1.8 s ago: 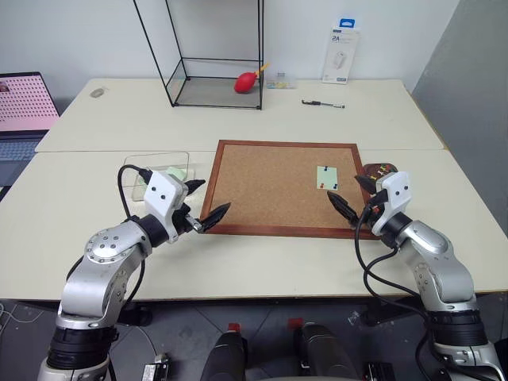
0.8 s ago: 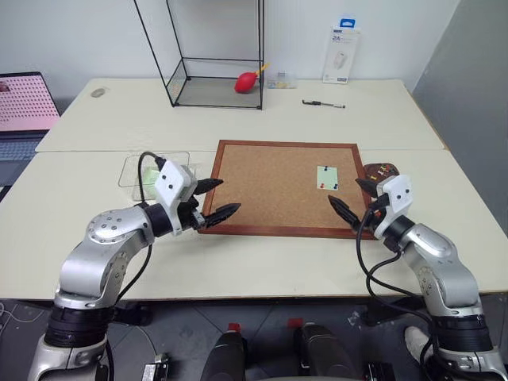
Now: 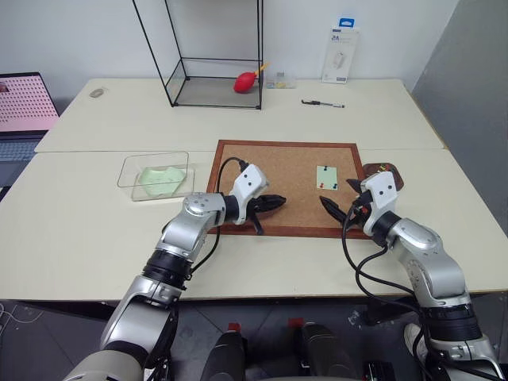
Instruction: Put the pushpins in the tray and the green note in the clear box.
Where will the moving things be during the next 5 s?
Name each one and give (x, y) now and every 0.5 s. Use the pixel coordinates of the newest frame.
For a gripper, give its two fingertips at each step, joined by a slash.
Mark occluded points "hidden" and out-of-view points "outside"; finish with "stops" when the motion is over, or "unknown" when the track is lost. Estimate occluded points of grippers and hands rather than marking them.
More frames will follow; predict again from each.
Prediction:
left gripper: (286, 198)/(287, 201) (288, 204)/(288, 206) (288, 208)/(288, 211) stops
right gripper: (319, 196)/(346, 180) (320, 175)/(344, 164) (323, 168)/(338, 161) (326, 169)/(334, 164) (327, 169)/(331, 165) (325, 169)/(329, 166) (324, 170)/(328, 167) (326, 167)/(329, 166) (334, 156)/(338, 154) (349, 160)/(353, 157) (364, 169)/(371, 165)

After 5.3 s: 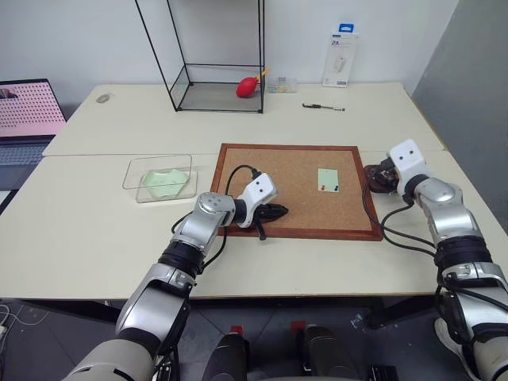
blue pushpin: (336, 187) hidden hidden hidden hidden hidden hidden hidden hidden (383, 183) (383, 183)
right gripper: (373, 174)/(381, 169) (360, 175)/(369, 166) (346, 181)/(353, 176) (333, 188)/(337, 186) (335, 174)/(338, 172) (364, 169)/(367, 167) (379, 175)/(385, 170) (373, 179)/(384, 171) (333, 175)/(348, 168) (318, 187)/(324, 184) (318, 184)/(321, 182)

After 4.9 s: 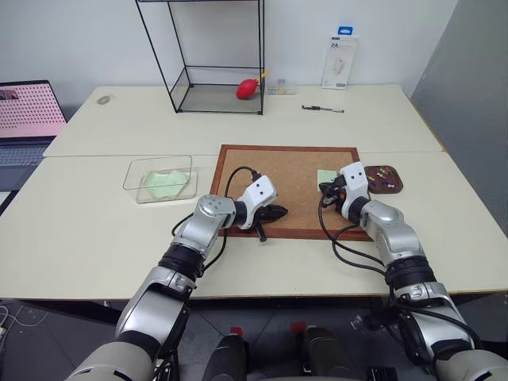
green paper note: (327, 179) (325, 175) (325, 169) (320, 173) (317, 171) (313, 173) (310, 173) (304, 175) (299, 177) stops
red pushpin: hidden hidden hidden hidden hidden (306, 186) (303, 186) (298, 185) (291, 183) stops
left gripper: (288, 210)/(288, 212) (287, 210)/(287, 212) (285, 205)/(287, 208) (274, 188)/(285, 197) (273, 188)/(292, 201) (277, 185)/(296, 198) (280, 174)/(298, 192) (286, 162)/(299, 190) (298, 161)/(302, 191) (297, 173)/(299, 186) (296, 177)/(298, 183)
right gripper: (319, 187)/(322, 184) (314, 175)/(317, 172) (313, 168)/(315, 165) (308, 171)/(310, 168) (307, 175)/(309, 172) (303, 188)/(305, 184) (301, 188)/(302, 184) (295, 187)/(297, 183) (289, 185)/(291, 181) (289, 184)/(291, 180) (293, 180)/(294, 176)

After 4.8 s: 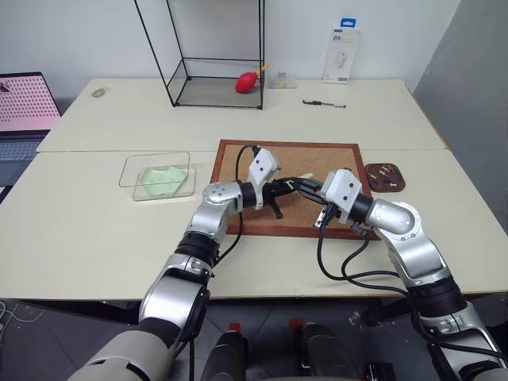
green paper note: (298, 179) (303, 177) (308, 175) (312, 171) (302, 177) (295, 182) (295, 182) (297, 180) (303, 173) (308, 169) (314, 170)
left gripper: (297, 178)/(298, 183) (295, 176)/(298, 183) (293, 173)/(298, 183) (291, 170)/(298, 186) (301, 166)/(310, 187) (302, 167)/(318, 191) (304, 171)/(316, 190) (307, 182)/(311, 188) (313, 182)/(313, 185) (313, 179)/(314, 181) (308, 178)/(308, 181)
right gripper: (289, 183)/(291, 179) (298, 175)/(300, 172) (307, 167)/(309, 164) (314, 161)/(316, 158) (302, 167)/(305, 164) (294, 171)/(296, 167) (291, 173)/(294, 170) (291, 173)/(294, 170) (308, 165)/(311, 161) (321, 162)/(324, 158) (329, 160)/(331, 156)

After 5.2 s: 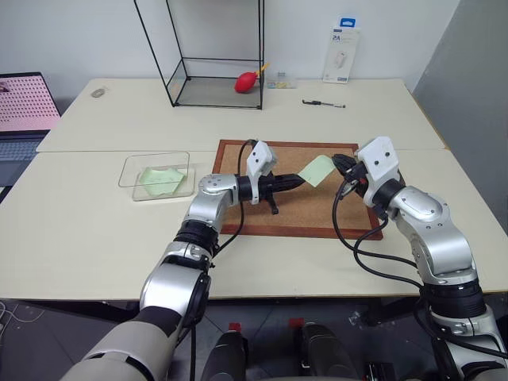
green paper note: (317, 171) (331, 170) (327, 173) (318, 175) (313, 176) (308, 176) (321, 168) (317, 174) (308, 178) (301, 176) (295, 170)
left gripper: (305, 178)/(306, 181) (297, 183)/(297, 185) (298, 164)/(306, 182) (305, 167)/(311, 183) (309, 173)/(312, 182) (314, 179)/(314, 181) (308, 168)/(313, 172) (306, 171)/(310, 176) (298, 175)/(302, 180) (292, 174)/(296, 179) (285, 168)/(289, 172)
right gripper: (332, 158)/(334, 155) (330, 157)/(333, 154) (325, 160)/(328, 156) (317, 161)/(320, 158) (312, 162)/(315, 159) (307, 164)/(310, 160) (337, 162)/(339, 160) (359, 155)/(361, 152) (375, 168)/(378, 166) (377, 173)/(382, 169) (373, 158)/(390, 156)

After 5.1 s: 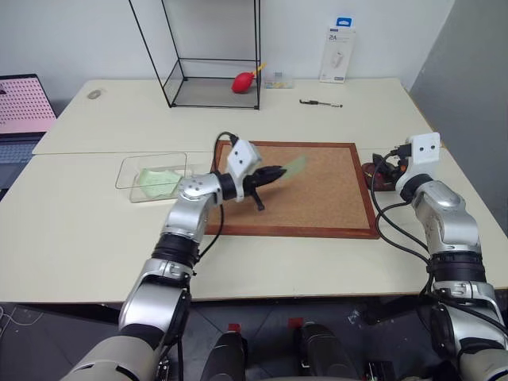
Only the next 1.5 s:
green paper note: (294, 168) (192, 151) (170, 162) (164, 176)
left gripper: (283, 167)/(287, 171) (187, 150)/(190, 154) (156, 154)/(164, 162) (141, 158)/(154, 171)
right gripper: (372, 155)/(392, 153) (301, 183)/(316, 165) (286, 190)/(300, 170) (278, 193)/(290, 171)

